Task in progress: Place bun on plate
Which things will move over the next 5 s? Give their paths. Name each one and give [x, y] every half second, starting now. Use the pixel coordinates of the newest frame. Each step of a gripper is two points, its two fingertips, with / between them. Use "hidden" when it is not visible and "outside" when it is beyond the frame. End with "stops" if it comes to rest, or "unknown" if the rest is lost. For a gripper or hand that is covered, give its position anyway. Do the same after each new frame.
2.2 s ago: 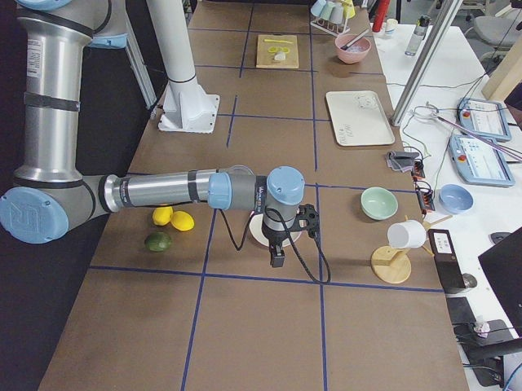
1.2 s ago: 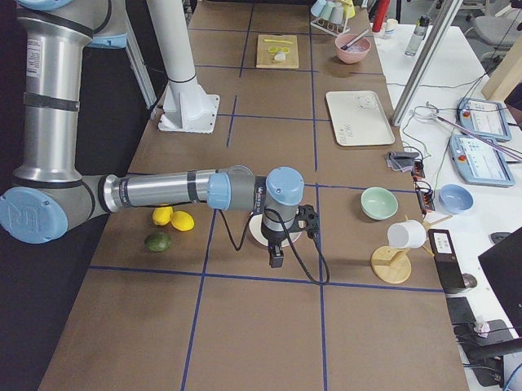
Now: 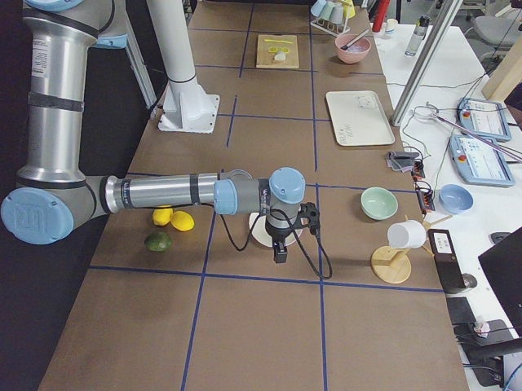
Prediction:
round cream plate: [276, 226] [276, 226] [276, 226] [276, 226] [276, 226] [276, 225] [277, 224] [282, 209] [289, 187] [296, 165] [299, 124]
robot's right gripper: [273, 232]/[277, 259] [280, 235]/[281, 259] [276, 232]/[275, 254] [274, 235]/[273, 256] [273, 237]/[272, 257] [275, 236]/[273, 256] [276, 237]/[274, 256] [274, 244]/[273, 253] [277, 230]/[276, 232] [288, 192]/[288, 194] [299, 137]/[299, 138]

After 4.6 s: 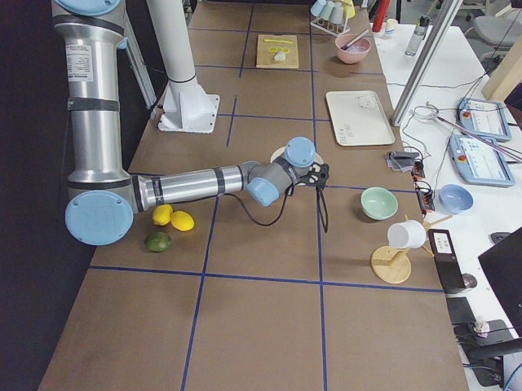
round cream plate: [297, 162] [299, 119] [293, 114] [285, 113] [281, 113] stops
robot's left gripper: outside outside outside outside outside outside outside outside/[290, 1] [290, 22]/[288, 28] [287, 42]/[286, 50] [285, 48]/[284, 56]
robot's right gripper: [291, 185]/[291, 186] [298, 133]/[298, 134] [285, 125]/[285, 126] [279, 126]/[279, 127] [278, 126]/[278, 127] [278, 125]/[278, 126] [278, 122]/[276, 127] [288, 115]/[284, 131] [303, 132]/[297, 151] [304, 162]/[305, 183] [293, 194]/[297, 217]

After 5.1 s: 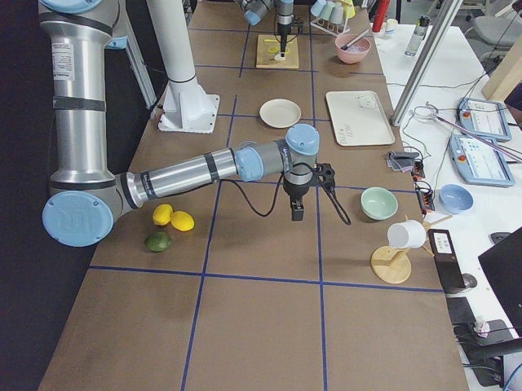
small white bun: [280, 56] [280, 56] [280, 56] [281, 58] [282, 60] [281, 77] [279, 98] [278, 112] stops
robot's left gripper: [284, 49]/[283, 57] [280, 52]/[279, 61] [280, 55]/[279, 62] [279, 58]/[278, 60] [282, 59]/[281, 61] [275, 82]/[275, 83] [279, 106]/[279, 109] [278, 112]/[278, 115] stops

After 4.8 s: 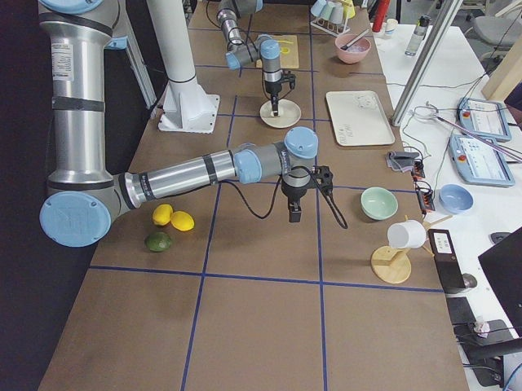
robot's left gripper: [277, 112]/[277, 116] [277, 108]/[277, 117] [286, 89]/[286, 98] [289, 52]/[286, 61] [292, 17]/[287, 25] outside/[290, 2] outside outside outside stops
robot's right gripper: [290, 197]/[293, 220] [289, 196]/[292, 219] [289, 195]/[292, 218] [289, 197]/[292, 221] [285, 210]/[289, 235] [280, 230]/[286, 256] [283, 241]/[289, 268] [284, 242]/[290, 269] [285, 244]/[291, 271] [283, 244]/[290, 271] [279, 248]/[286, 275]

